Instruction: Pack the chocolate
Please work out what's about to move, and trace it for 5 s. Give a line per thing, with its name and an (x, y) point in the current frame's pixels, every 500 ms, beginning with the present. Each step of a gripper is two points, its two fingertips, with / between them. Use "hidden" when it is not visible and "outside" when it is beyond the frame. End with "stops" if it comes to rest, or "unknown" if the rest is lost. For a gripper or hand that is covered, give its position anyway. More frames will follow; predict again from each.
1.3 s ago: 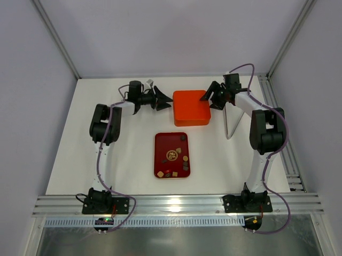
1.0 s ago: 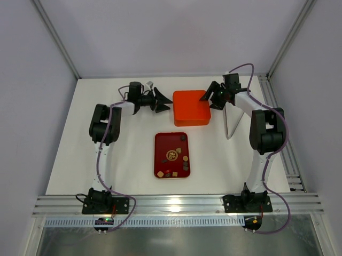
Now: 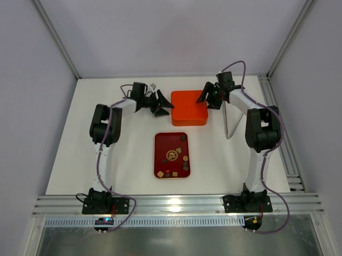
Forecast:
orange square box with lid: (189, 108) (187, 108) (185, 108) (183, 109) (178, 111) (177, 112) stops
robot's left gripper: (169, 114)/(174, 108) (171, 112)/(175, 109) (169, 113)/(174, 110) (166, 113)/(172, 110) (159, 112)/(169, 109) (158, 111)/(168, 109) (157, 112)/(167, 110) (157, 112)/(167, 110) (158, 113)/(168, 111) (156, 114)/(168, 112) (149, 107)/(162, 104)
robot's right gripper: (197, 103)/(207, 108) (196, 105)/(206, 109) (195, 104)/(203, 108) (193, 107)/(200, 110) (188, 117)/(195, 120) (193, 102)/(201, 106) (191, 100)/(195, 103) (190, 99)/(194, 101) (189, 99)/(193, 101) (188, 101)/(195, 103) (192, 88)/(201, 91)

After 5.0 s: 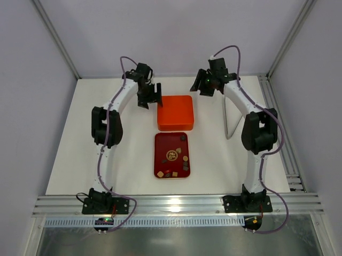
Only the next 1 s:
robot's left gripper: (150, 108)/(163, 106) (140, 105)/(154, 102) (125, 123)/(141, 123)
robot's right gripper: (191, 91)/(200, 94) (206, 93)/(217, 96) (217, 113)/(230, 115)

